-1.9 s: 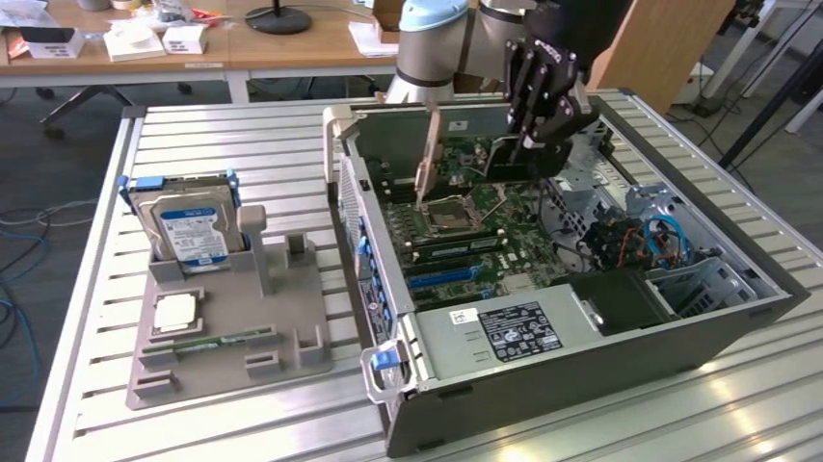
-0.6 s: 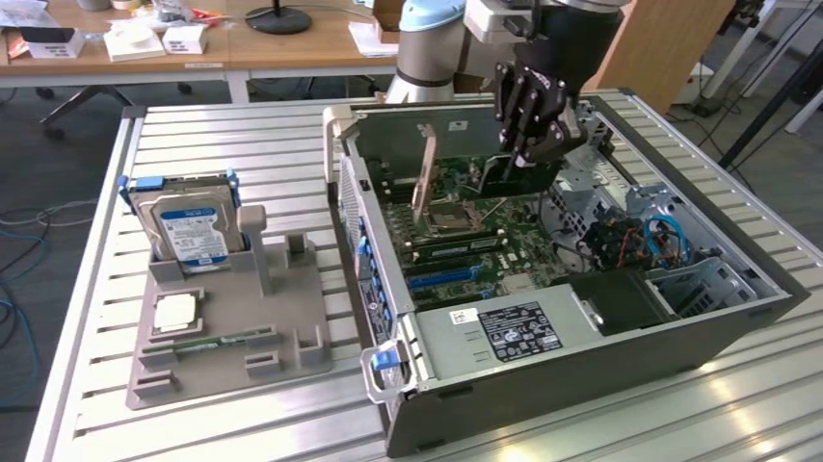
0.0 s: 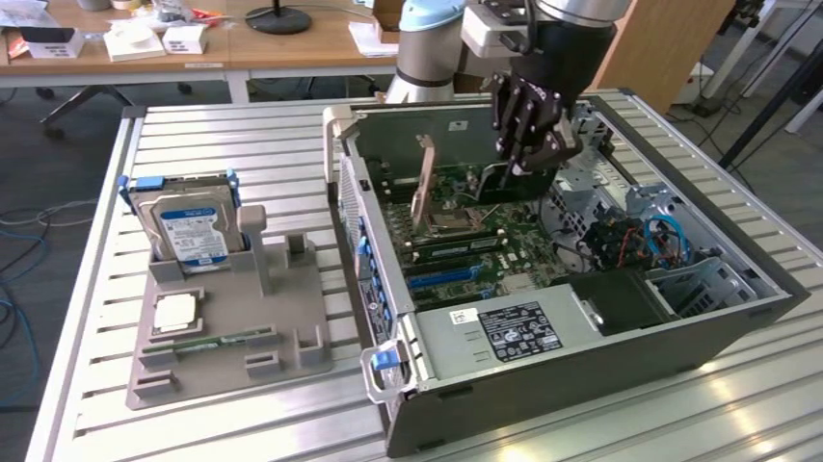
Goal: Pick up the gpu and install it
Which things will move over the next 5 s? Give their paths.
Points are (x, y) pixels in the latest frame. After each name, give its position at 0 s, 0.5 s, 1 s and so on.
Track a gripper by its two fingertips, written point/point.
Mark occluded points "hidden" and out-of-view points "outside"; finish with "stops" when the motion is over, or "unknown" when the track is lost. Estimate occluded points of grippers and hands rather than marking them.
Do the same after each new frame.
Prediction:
graphics card with metal bracket: (486, 186) (483, 192) (481, 198) (479, 203) (477, 208) (476, 211) (476, 214) stops
gripper: (501, 176)/(508, 186) (498, 182)/(505, 192) (496, 188)/(503, 198) (494, 194)/(501, 204) (493, 200)/(499, 210) (491, 204)/(498, 214) (491, 204)/(498, 214) (491, 206)/(497, 216) stops

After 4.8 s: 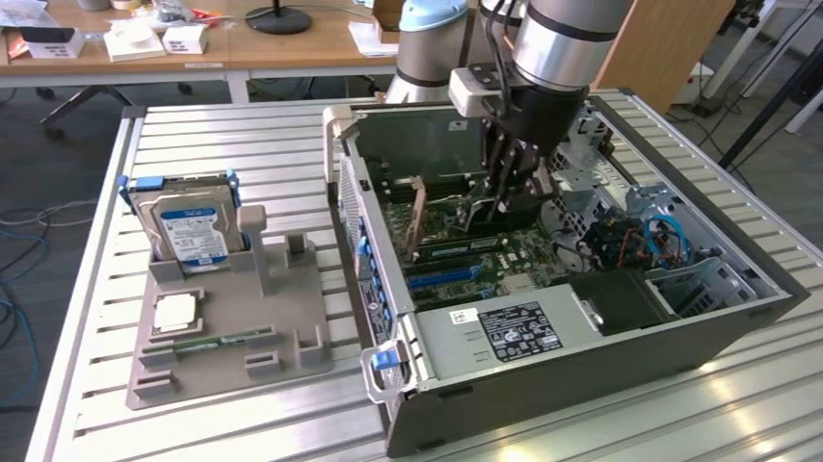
graphics card with metal bracket: (475, 218) (473, 222) (471, 226) (469, 230) (468, 232) (465, 234) (463, 236) (462, 239) (460, 242) stops
gripper: (489, 210)/(495, 220) (487, 215)/(493, 225) (485, 219)/(490, 229) (483, 223)/(489, 232) (482, 225)/(487, 235) (479, 227)/(484, 237) (476, 228)/(481, 238) (474, 232)/(479, 242) (471, 236)/(476, 246) stops

